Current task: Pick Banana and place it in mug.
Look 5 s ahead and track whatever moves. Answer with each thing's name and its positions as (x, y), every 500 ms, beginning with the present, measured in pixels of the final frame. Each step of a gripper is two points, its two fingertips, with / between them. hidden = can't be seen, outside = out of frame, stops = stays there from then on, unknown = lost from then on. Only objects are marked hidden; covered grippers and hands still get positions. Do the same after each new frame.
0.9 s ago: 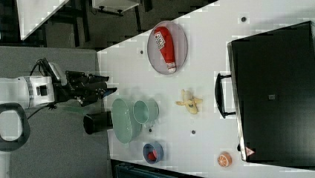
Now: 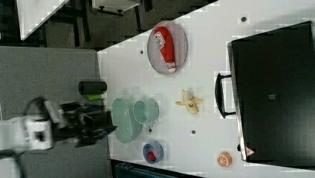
yellow plush peeled banana: (190, 102) (190, 102) (190, 102) (190, 101) (192, 100) (180, 101) (165, 102) (138, 109) (124, 115) (116, 120) (114, 120)
black robot gripper: (110, 114)/(117, 127) (140, 107)/(151, 120) (165, 101)/(179, 112) (177, 97)/(189, 107) (189, 99)/(198, 106) (179, 100)/(187, 107) (164, 101)/(171, 108) (139, 109)/(145, 115) (125, 116)/(132, 121) (116, 120)/(123, 126) (115, 120)/(120, 125)

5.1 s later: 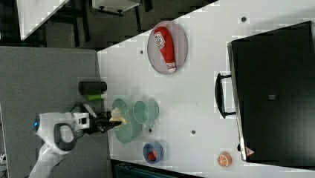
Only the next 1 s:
yellow plush peeled banana: (116, 118) (127, 116) (138, 113)
black robot gripper: (116, 118)/(122, 123) (124, 114)/(131, 122) (132, 109)/(140, 121)

